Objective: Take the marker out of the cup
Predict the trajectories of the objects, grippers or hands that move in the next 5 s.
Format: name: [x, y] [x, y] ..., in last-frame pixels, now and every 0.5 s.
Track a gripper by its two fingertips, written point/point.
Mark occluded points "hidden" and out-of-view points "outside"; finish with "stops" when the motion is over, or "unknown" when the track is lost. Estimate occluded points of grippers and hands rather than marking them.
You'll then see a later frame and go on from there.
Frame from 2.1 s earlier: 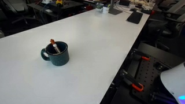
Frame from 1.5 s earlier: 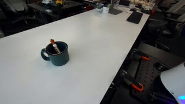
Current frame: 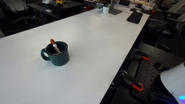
gripper: outside outside outside outside outside outside outside/[52, 4] outside/[51, 4] [66, 7]/[48, 12] [60, 11]/[41, 16] [61, 13]/[43, 19]

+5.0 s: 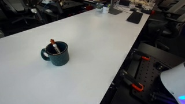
gripper: [61, 13]/[43, 19] [63, 20]/[46, 26] [63, 20]/[47, 27] [61, 24]/[44, 32] [59, 26]/[43, 33] [61, 29]/[46, 37] [61, 31]/[46, 38] [61, 32]/[46, 40] [58, 33]/[43, 41] [58, 34]/[43, 42] [60, 38]/[49, 44]

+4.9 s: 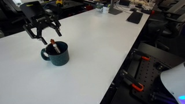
white marker with orange-brown cap: [57, 49] [58, 48] [60, 47] [58, 44] [56, 35] [55, 28] [54, 18] [60, 19] [65, 24] [67, 31] [70, 37]
dark green speckled mug: [56, 53] [57, 53] [57, 53] [57, 52] [57, 50] [58, 48] stops
gripper: [60, 36]/[47, 44] [58, 41]/[53, 44] [57, 41]/[54, 43] [55, 37]/[52, 38] [53, 27]/[50, 28] [52, 19]/[49, 20] [51, 8]/[48, 9] [58, 11]/[55, 12] [64, 17]/[61, 18] [66, 24]/[63, 25] [69, 30]/[66, 31]

